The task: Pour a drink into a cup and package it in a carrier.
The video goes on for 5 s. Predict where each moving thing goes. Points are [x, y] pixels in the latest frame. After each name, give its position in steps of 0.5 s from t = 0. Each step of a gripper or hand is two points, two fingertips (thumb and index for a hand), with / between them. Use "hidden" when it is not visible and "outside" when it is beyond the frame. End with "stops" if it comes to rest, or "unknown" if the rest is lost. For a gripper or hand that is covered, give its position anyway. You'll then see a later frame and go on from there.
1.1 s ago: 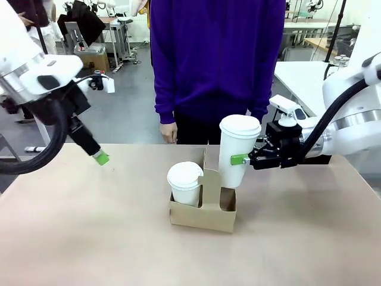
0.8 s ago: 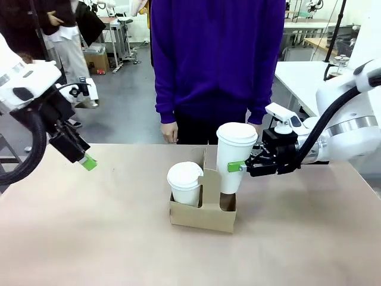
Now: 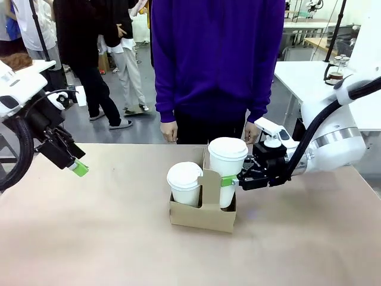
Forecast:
white lidded paper cup: [227, 171] [225, 178] [221, 184] [223, 186] [224, 187] [224, 187] [224, 187] [224, 187] [224, 187] [231, 168] [248, 121]
white lidded paper cup: [186, 189] [186, 189] [186, 189] [186, 188] [187, 188] [187, 188] [187, 188] [187, 188] [187, 188] [201, 170] [236, 125]
brown cardboard cup carrier: [203, 198] [203, 198] [204, 197] [205, 196] [205, 195] [205, 195] [205, 195] [205, 195] [205, 195] [216, 177] [241, 131]
hand on the left: [175, 141]/[171, 142] [175, 141]/[171, 142] [175, 141]/[171, 142] [175, 141]/[171, 142] [174, 141]/[170, 142] [174, 142]/[170, 143] [174, 142]/[170, 143] [176, 143]/[172, 144] [195, 127]/[190, 133] [218, 108]/[212, 115] [249, 77]/[244, 83]
hand on the right: [246, 141]/[249, 144] [246, 141]/[245, 144] [246, 140]/[243, 143] [245, 139]/[243, 142] [245, 139]/[242, 142] [245, 140]/[243, 143] [246, 141]/[244, 144] [247, 140]/[244, 143] [248, 138]/[245, 141] [248, 130]/[244, 133] [244, 119]/[241, 122]
robot's right gripper: [211, 166]/[220, 180] [210, 175]/[220, 190] [208, 182]/[218, 199] [212, 178]/[224, 198] [246, 154]/[256, 174] [311, 151]/[319, 165] [354, 157]/[359, 170] stops

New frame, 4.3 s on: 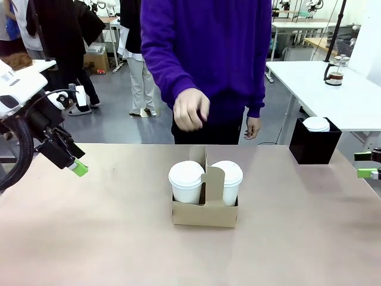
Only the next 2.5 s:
white lidded paper cup: [224, 187] [241, 140] [258, 93] [286, 64] [323, 70] [341, 74]
white lidded paper cup: [187, 188] [222, 143] [257, 98] [301, 69] [343, 72] [359, 76]
brown cardboard cup carrier: [205, 195] [231, 149] [256, 103] [292, 74] [332, 74] [349, 77]
hand on the left: [205, 120]/[199, 127] [236, 89]/[231, 96] [267, 59]/[263, 64] [305, 42]/[302, 47] [345, 49]/[345, 54] [364, 54]/[367, 58]
hand on the right: [249, 135]/[245, 138] [246, 123]/[242, 126] [242, 112]/[240, 115] [240, 105]/[238, 108] outside outside

